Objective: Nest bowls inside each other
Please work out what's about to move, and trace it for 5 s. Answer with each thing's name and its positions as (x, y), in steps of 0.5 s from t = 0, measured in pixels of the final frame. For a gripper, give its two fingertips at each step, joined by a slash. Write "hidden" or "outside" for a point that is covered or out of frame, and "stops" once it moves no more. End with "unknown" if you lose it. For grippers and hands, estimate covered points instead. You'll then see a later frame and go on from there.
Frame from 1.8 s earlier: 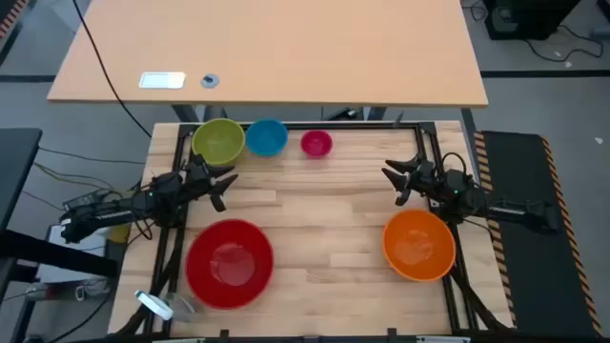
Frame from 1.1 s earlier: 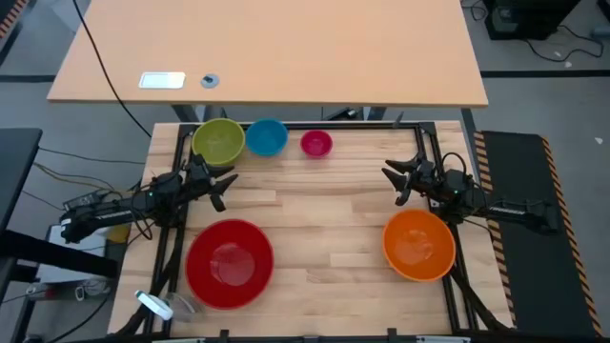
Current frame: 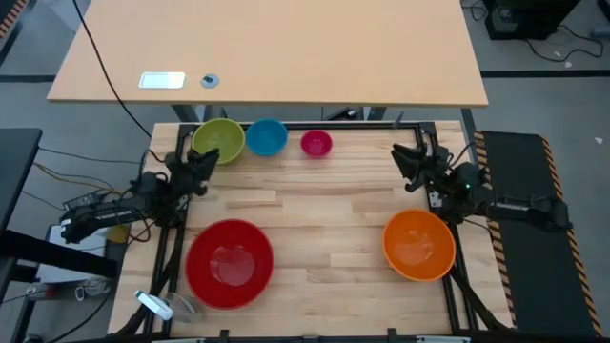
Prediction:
orange bowl: (418, 245) (418, 245) (418, 245) (418, 245) (418, 245) (402, 245) (360, 244) (313, 243) (262, 244) (239, 250) (237, 254)
robot's left gripper: (219, 150)/(219, 154) (210, 146)/(206, 148) (238, 151)/(240, 154) (254, 148)/(260, 154) (249, 154)/(254, 163) (249, 158)/(253, 168) (233, 162)/(236, 173) (224, 158)/(225, 167) (217, 155)/(214, 165) (211, 155)/(206, 167) (211, 154)/(208, 164)
robot's right gripper: (390, 150)/(392, 144) (382, 117)/(381, 114) (364, 176)/(368, 170) (397, 199)/(398, 187) (403, 217)/(403, 208) (402, 221)/(402, 218) (377, 225)/(377, 225) (322, 218)/(322, 218) (273, 219)/(273, 219) (245, 225)/(245, 225) (256, 225)/(257, 223)

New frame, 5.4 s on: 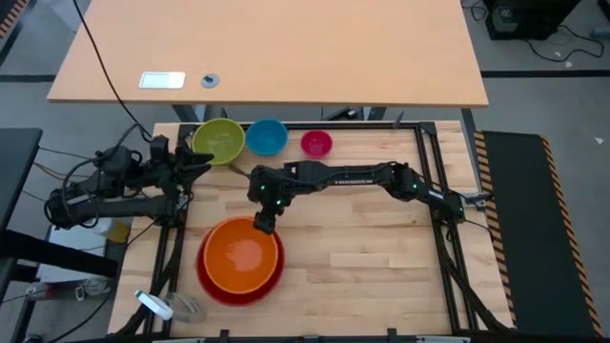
green bowl: (218, 142) (218, 142) (218, 142) (218, 142) (218, 142) (218, 142) (218, 142) (218, 142) (217, 143) (215, 143) (228, 177)
robot's left gripper: (215, 157)/(212, 167) (223, 165)/(230, 170) (218, 151)/(226, 153) (204, 145)/(213, 146) (193, 144)/(206, 143) (197, 155)/(208, 162) (226, 158)/(232, 167) (224, 157)/(228, 166) (225, 166)/(225, 167) (226, 165)/(226, 165) (235, 195)/(235, 195)
robot's right gripper: (256, 226)/(260, 218) (278, 194)/(282, 183) (295, 178)/(299, 166) (309, 169)/(313, 157) (314, 187)/(318, 178) (315, 190)/(318, 180) (314, 187)/(318, 178) (314, 189)/(317, 180) (314, 189)/(318, 180) (313, 180)/(318, 172) (313, 193)/(318, 185)

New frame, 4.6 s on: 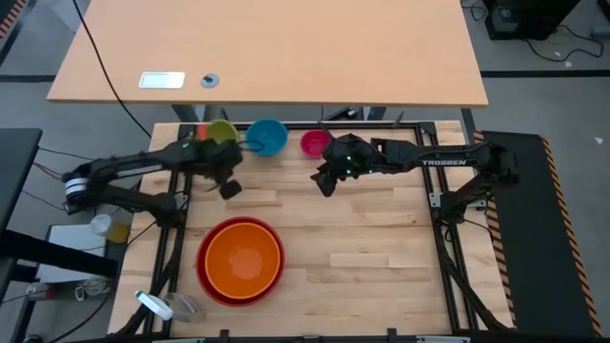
green bowl: (214, 143) (231, 185) (238, 241) (243, 262) stops
robot's left gripper: (230, 171)/(230, 171) (235, 209)/(235, 209) (231, 279)/(230, 280) (233, 280)/(231, 286) (237, 285)/(231, 301) (241, 285)/(236, 302) (246, 275)/(244, 290) (255, 210)/(257, 219) (264, 168)/(268, 174) (269, 152)/(271, 160) (268, 154)/(269, 165)
robot's right gripper: (311, 178)/(317, 171) (314, 196)/(320, 188) (318, 211)/(323, 202) (318, 213)/(323, 204) (319, 216)/(324, 207) (320, 217)/(324, 208) (319, 214)/(323, 205) (307, 207)/(311, 199) (308, 222)/(311, 215) (307, 236)/(311, 228) (307, 237)/(311, 230)

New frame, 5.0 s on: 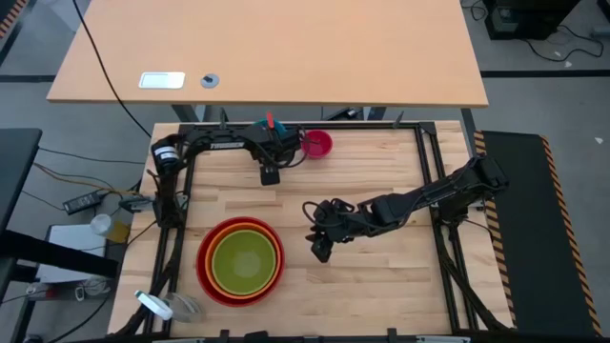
blue bowl: (266, 137) (267, 139) (265, 138) (264, 138) (258, 167) (249, 226) (245, 252) stops
robot's left gripper: (268, 154)/(269, 165) (268, 155)/(269, 162) (267, 158)/(267, 158) (265, 159)/(265, 159) (253, 176)/(253, 176) (235, 262)/(235, 262) (229, 269)/(228, 270) (237, 267)/(230, 278) (247, 247)/(244, 264) (261, 211)/(265, 221) (272, 206)/(276, 215)
robot's right gripper: (307, 237)/(311, 230) (304, 238)/(308, 231) (304, 241)/(308, 234) (319, 241)/(323, 234) (328, 239)/(332, 231) (325, 235)/(329, 227) (319, 236)/(323, 228) (320, 238)/(323, 231) (317, 227)/(320, 220) (318, 181)/(324, 176) (327, 150)/(338, 147)

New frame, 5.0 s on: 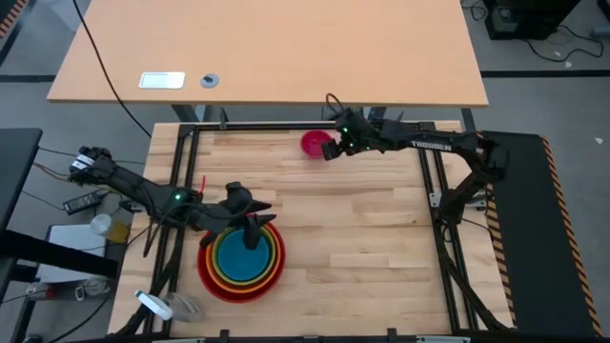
small pink bowl: (316, 144) (316, 144) (315, 144) (307, 161) (298, 179) (273, 212) (252, 241) (246, 253) stops
robot's left gripper: (272, 206)/(276, 215) (264, 198)/(268, 207) (260, 198)/(264, 208) (261, 198)/(264, 207) (247, 189)/(249, 198) (248, 177)/(251, 185) (238, 175)/(239, 183) (236, 177)/(236, 186) (236, 177)/(236, 186) (236, 174)/(236, 184) (233, 163)/(233, 174)
robot's right gripper: (327, 150)/(338, 147) (324, 149)/(335, 148) (322, 144)/(330, 144) (326, 147)/(327, 147) (314, 154)/(314, 154) (283, 201)/(283, 200) (252, 227)/(252, 227) (252, 238)/(252, 235) (255, 238)/(257, 227) (260, 210)/(263, 198) (303, 185)/(308, 174)

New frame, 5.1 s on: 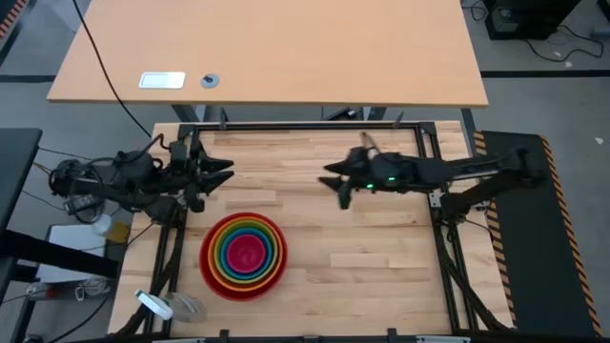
robot's left gripper: (233, 163)/(233, 172) (214, 154)/(213, 158) (225, 166)/(223, 168) (234, 175)/(233, 177) (242, 192)/(243, 198) stops
robot's right gripper: (316, 179)/(321, 169) (363, 168)/(369, 161) (373, 177)/(375, 174) (375, 186)/(376, 185) (373, 199)/(374, 193) stops

